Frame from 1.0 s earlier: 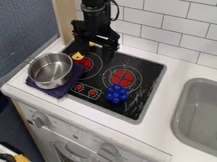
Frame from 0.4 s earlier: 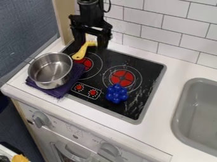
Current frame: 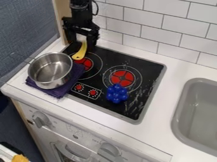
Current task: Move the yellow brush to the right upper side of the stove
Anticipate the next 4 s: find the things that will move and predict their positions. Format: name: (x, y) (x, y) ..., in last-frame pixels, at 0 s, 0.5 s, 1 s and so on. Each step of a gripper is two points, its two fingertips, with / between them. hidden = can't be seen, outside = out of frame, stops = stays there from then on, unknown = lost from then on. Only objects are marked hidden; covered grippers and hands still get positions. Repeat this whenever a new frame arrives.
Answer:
yellow brush: (84, 50) (84, 50) (89, 44) (95, 37) (101, 30) (120, 36) (140, 52) (148, 66) (149, 69)
black robot gripper: (73, 47)/(91, 52) (73, 50)/(88, 55) (79, 45)/(93, 49) (87, 39)/(100, 42) (95, 32)/(106, 35) (114, 39)/(126, 41) (134, 54)/(146, 56) (142, 67)/(154, 70) (143, 70)/(156, 73)

